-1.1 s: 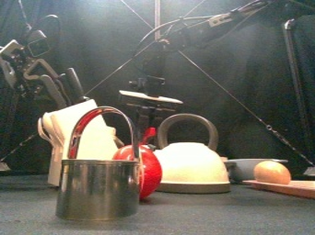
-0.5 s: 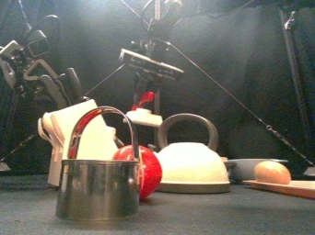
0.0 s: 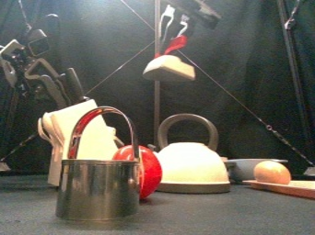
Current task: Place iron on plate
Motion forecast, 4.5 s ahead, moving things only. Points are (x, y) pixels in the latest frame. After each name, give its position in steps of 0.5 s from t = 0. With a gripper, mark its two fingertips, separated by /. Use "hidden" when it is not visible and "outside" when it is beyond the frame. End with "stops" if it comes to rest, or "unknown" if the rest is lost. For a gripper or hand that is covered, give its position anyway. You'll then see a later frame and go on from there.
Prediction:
white toy iron with red handle: (170, 62) (244, 67) (295, 100) (311, 130) (313, 152) (313, 156) (313, 160) (313, 165) stops
brown egg: (272, 174) (272, 174) (272, 174) (272, 174) (272, 174) (272, 174) (275, 174) (279, 174) (275, 174) (272, 174)
right gripper: (161, 53)/(170, 52) (229, 60)/(239, 57) (281, 92)/(291, 89) (306, 119)/(313, 115) (313, 137)/(313, 134) (313, 141)/(313, 138) (313, 140)/(313, 139) (310, 139)/(313, 140) stops

